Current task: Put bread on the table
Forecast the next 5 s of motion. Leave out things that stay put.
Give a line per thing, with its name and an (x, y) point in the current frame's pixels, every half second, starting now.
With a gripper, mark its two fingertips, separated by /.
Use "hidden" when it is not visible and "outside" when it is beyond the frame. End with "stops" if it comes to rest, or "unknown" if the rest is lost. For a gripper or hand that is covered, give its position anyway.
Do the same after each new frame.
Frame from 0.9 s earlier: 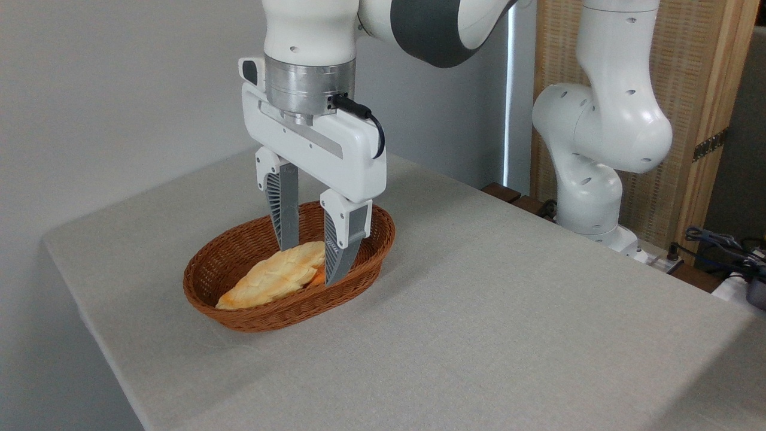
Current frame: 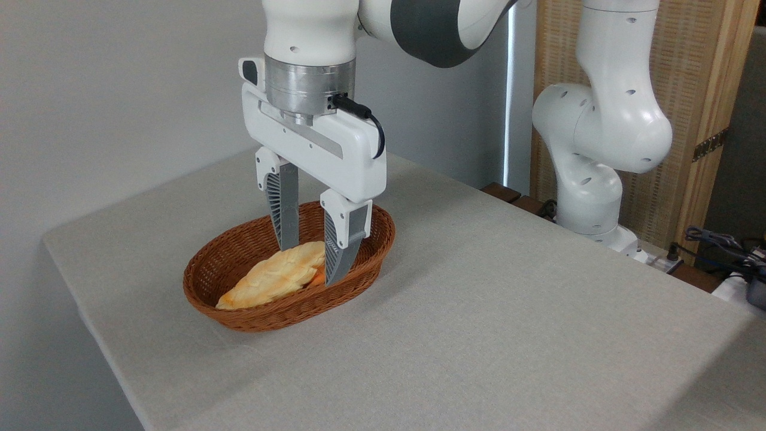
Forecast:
long pale yellow bread: (274, 277) (274, 277) (274, 277) (274, 277) (274, 277) (274, 277) (274, 277) (277, 274) (282, 271) (288, 267) (295, 269)
robot gripper: (287, 253)/(329, 286) (287, 253)/(329, 286) (285, 252)/(326, 285) (278, 250)/(318, 283) (272, 249)/(310, 281) (270, 252)/(306, 283) (270, 258)/(305, 289) (274, 259)/(305, 286) (279, 255)/(305, 278) (285, 252)/(306, 269) (293, 247)/(315, 265)

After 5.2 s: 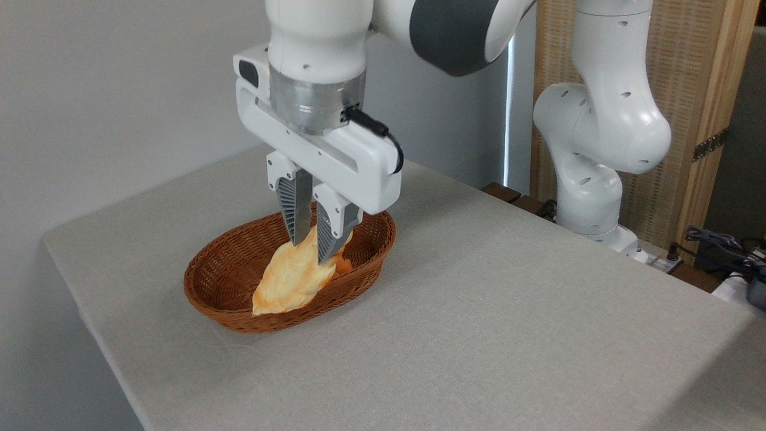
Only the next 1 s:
long pale yellow bread: (299, 271) (395, 286) (395, 341)
robot gripper: (297, 245)/(321, 265) (315, 251)/(343, 273) (305, 242)/(353, 279)

